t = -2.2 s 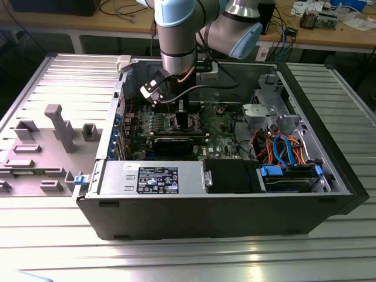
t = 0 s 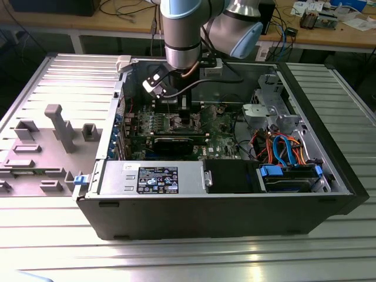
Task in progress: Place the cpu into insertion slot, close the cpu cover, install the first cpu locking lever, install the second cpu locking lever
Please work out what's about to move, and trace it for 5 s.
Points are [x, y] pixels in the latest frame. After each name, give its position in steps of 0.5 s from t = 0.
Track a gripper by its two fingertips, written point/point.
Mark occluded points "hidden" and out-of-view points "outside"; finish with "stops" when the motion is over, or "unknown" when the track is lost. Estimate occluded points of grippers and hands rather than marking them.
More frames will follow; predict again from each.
gripper: [186, 123]/[186, 117] [186, 120]/[186, 120] [186, 120]/[186, 120] [186, 120]/[186, 120] [186, 119]/[186, 119] [186, 119]/[186, 119] [186, 119]/[186, 119] [185, 119]/[185, 119] [185, 117]/[185, 116] [186, 115]/[186, 115] [187, 113]/[187, 113]

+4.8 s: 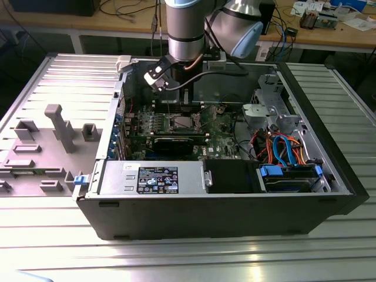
gripper: [187, 115]/[187, 115] [186, 111]/[186, 111] [186, 111]/[186, 111] [186, 111]/[186, 111] [186, 111]/[186, 111] [187, 108]/[187, 108] [192, 108]/[192, 108] stops

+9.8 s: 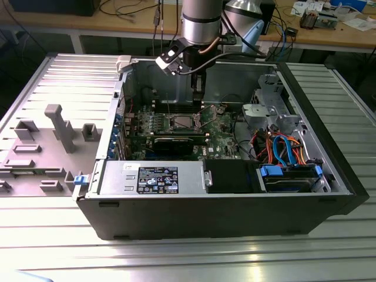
gripper: [197, 105]/[197, 105] [197, 105]/[197, 105] [197, 104]/[197, 104] [197, 103]/[197, 103] [200, 103]/[200, 103] [207, 104]/[207, 104] [219, 106]/[219, 106] [224, 108]/[224, 108] stops

